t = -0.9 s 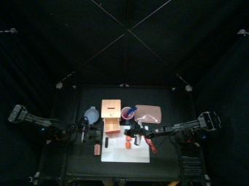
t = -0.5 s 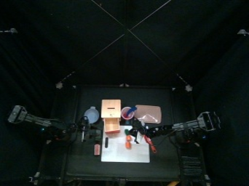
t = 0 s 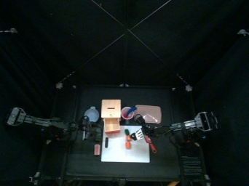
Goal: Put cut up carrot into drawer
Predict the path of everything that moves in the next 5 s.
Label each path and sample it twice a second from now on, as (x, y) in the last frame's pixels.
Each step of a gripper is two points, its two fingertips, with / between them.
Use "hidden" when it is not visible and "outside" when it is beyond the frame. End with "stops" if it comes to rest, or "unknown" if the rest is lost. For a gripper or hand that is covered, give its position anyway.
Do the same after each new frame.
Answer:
carrot piece with green leaves: (128, 136) (128, 136) (125, 133) (118, 129) (111, 123) (112, 126) stops
robot's right gripper: (130, 137)/(136, 133) (126, 137)/(133, 134) (126, 137)/(131, 135) (124, 133)/(129, 130) (109, 126)/(114, 123) (109, 125)/(115, 121) (120, 139)/(126, 135) (127, 148)/(134, 144) (124, 144)/(130, 141) (123, 145)/(129, 142) (114, 135)/(119, 131)

